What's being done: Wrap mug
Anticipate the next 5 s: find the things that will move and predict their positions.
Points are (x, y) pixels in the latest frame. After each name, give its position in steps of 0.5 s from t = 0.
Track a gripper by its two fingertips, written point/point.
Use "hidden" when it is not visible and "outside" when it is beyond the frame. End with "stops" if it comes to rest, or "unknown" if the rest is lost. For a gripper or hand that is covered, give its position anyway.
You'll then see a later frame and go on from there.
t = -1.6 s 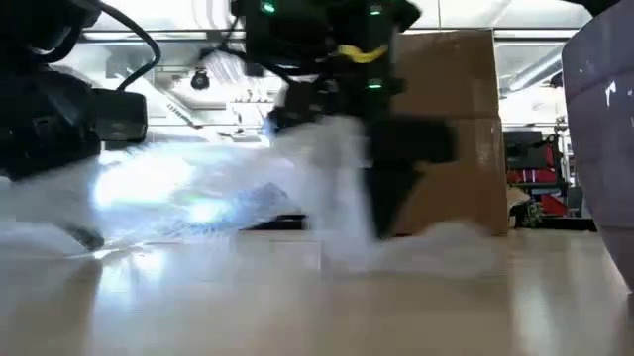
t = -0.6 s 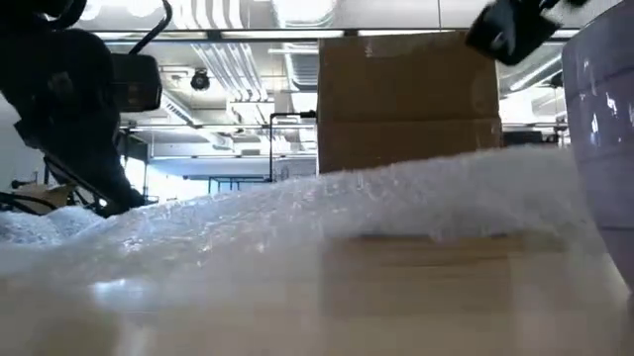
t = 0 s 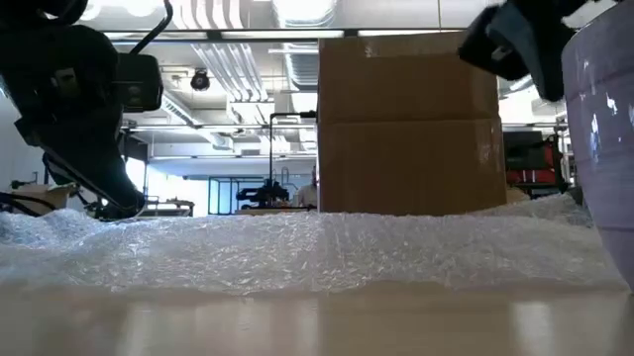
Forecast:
purple and white mug: (609, 138) (471, 70) (366, 60) (311, 135) (270, 182) stops
bubble wrap sheet: (307, 249) (310, 249) (312, 249) (312, 249) (312, 249) (312, 249) (315, 236) (322, 203) (233, 193) (218, 198) (226, 194)
left gripper: (145, 207)/(119, 220) (148, 206)/(120, 219) (151, 188)/(115, 198) (154, 145)/(100, 147) (157, 120)/(92, 117) (157, 125)/(92, 120) (159, 135)/(92, 133) (163, 153)/(94, 160) (175, 138)/(111, 162) (210, 71)/(147, 97) (237, 99)/(164, 129)
right gripper: (510, 79)/(557, 101) outside outside outside (320, 92)/(339, 125) (479, 149)/(508, 178) (543, 183)/(573, 194) (436, 109)/(446, 114) (250, 55)/(260, 61) (266, 133)/(277, 136) (274, 98)/(284, 103)

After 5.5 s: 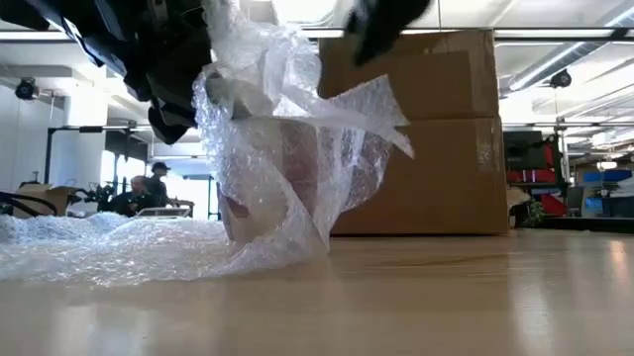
bubble wrap sheet: (230, 193) (218, 193) (203, 193) (205, 195) (206, 196) (207, 191) (205, 193) stops
left gripper: (248, 112)/(171, 142) (248, 112)/(171, 142) (243, 114)/(178, 138) (243, 112)/(194, 129) (244, 111)/(203, 124) (232, 99)/(176, 111) (258, 99)/(191, 107) (245, 100)/(179, 104) (185, 92)/(122, 92) (125, 166)/(84, 166) (83, 240)/(66, 241)
right gripper: (349, 35)/(359, 65) (362, 94)/(381, 104) (289, 119)/(302, 123) (293, 116)/(304, 120) (281, 87)/(291, 91) (300, 98)/(319, 105) (306, 127)/(326, 133) (302, 125)/(316, 129) (315, 118)/(322, 124) (329, 106)/(336, 111) (342, 93)/(350, 97)

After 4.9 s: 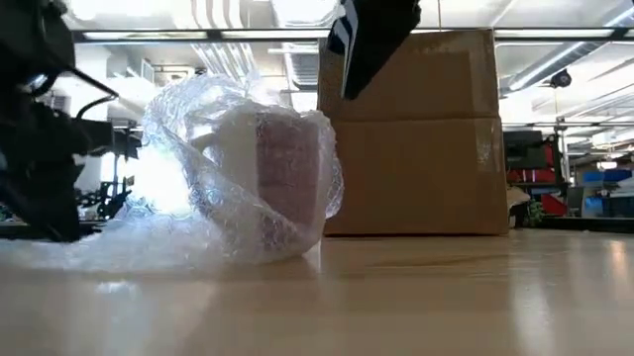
purple and white mug: (265, 181) (265, 181) (265, 181) (265, 181) (265, 181) (261, 181) (257, 181) (241, 178) (233, 178) (238, 179) (253, 182)
bubble wrap sheet: (203, 196) (196, 196) (196, 196) (183, 192) (180, 172) (178, 167) (176, 162) (166, 169) (158, 163) (159, 162) (163, 158)
left gripper: (77, 240)/(57, 241) (84, 222)/(69, 222) (84, 222)/(69, 222) (95, 185)/(85, 185) (216, 69)/(208, 72) (244, 88)/(235, 90) (271, 107)/(262, 109) (229, 114)/(219, 116) (213, 110)/(203, 111) (213, 97)/(201, 98) (227, 67)/(208, 71)
right gripper: (342, 96)/(350, 100) (346, 92)/(355, 96) (364, 83)/(373, 86) (327, 98)/(337, 102) (334, 122)/(344, 126) (316, 87)/(324, 90) (298, 51)/(304, 55) (247, 102)/(257, 107) (244, 97)/(255, 102) (257, 106)/(268, 110) (275, 113)/(287, 117)

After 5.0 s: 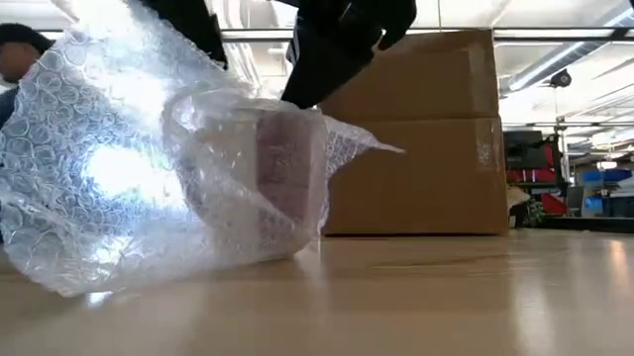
purple and white mug: (253, 182) (253, 182) (254, 182) (255, 182) (256, 183) (256, 183) (256, 183) (229, 180) (202, 177) stops
bubble wrap sheet: (163, 158) (166, 161) (200, 181) (208, 186) (208, 187) (208, 188) (204, 188) (183, 180) (163, 172) (160, 169) (158, 168)
left gripper: (227, 67)/(208, 71) (172, 77)/(121, 93) (218, 96)/(156, 117) (235, 98)/(167, 121) (238, 98)/(164, 121) (240, 97)/(162, 121) (238, 97)/(159, 124) (228, 99)/(146, 117) (219, 100)/(133, 108) (222, 98)/(130, 104) (222, 75)/(141, 76)
right gripper: (275, 113)/(287, 117) (279, 116)/(293, 121) (281, 109)/(292, 114) (285, 97)/(294, 103) (289, 85)/(297, 92) (293, 74)/(300, 80) (343, 84)/(363, 141) (335, 92)/(351, 133) (304, 95)/(313, 106) (249, 84)/(258, 93) (237, 91)/(251, 104)

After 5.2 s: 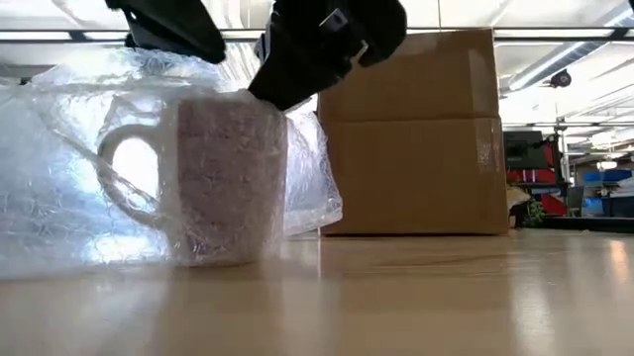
left gripper: (222, 60)/(149, 59) (218, 104)/(173, 107) (200, 115)/(173, 117) (214, 115)/(184, 117) (218, 114)/(186, 116) (228, 108)/(184, 112) (232, 105)/(183, 110) (214, 112)/(183, 116) (208, 113)/(178, 115) (212, 113)/(182, 115) (212, 56)/(158, 75)
right gripper: (244, 99)/(262, 115) (248, 101)/(266, 117) (349, 64)/(359, 109) (264, 93)/(269, 100) (228, 43)/(235, 53) (237, 77)/(248, 88) (249, 106)/(264, 118) (276, 113)/(287, 127) (271, 114)/(279, 124) (250, 87)/(262, 96) (260, 92)/(272, 101)

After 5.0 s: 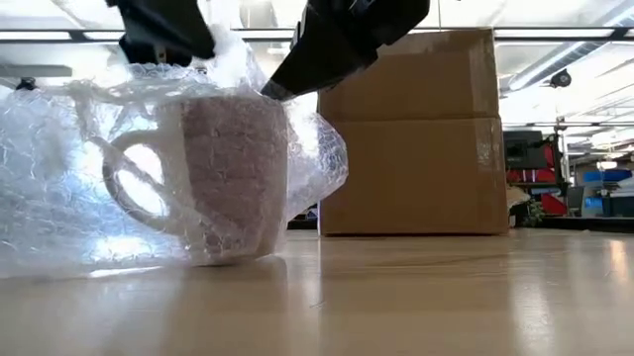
purple and white mug: (207, 179) (210, 179) (212, 179) (213, 179) (214, 175) (218, 176) (227, 177) (242, 172) (258, 165) (250, 178) (255, 179)
bubble wrap sheet: (163, 172) (166, 170) (168, 169) (168, 168) (170, 152) (175, 148) (185, 151) (196, 144) (233, 133) (218, 158) (228, 160)
left gripper: (212, 56)/(158, 75) (225, 73)/(179, 84) (238, 90)/(200, 93) (142, 101)/(104, 105) (113, 86)/(79, 92) (158, 84)/(129, 89) (175, 91)/(141, 98) (167, 82)/(122, 95) (213, 54)/(154, 87) (198, 84)/(129, 99) (208, 74)/(124, 101)
right gripper: (260, 92)/(272, 101) (260, 98)/(277, 107) (261, 104)/(281, 114) (260, 107)/(282, 117) (269, 108)/(292, 120) (261, 76)/(277, 86) (254, 57)/(270, 64) (274, 90)/(305, 103) (297, 104)/(327, 119) (267, 84)/(279, 90) (269, 114)/(297, 121)

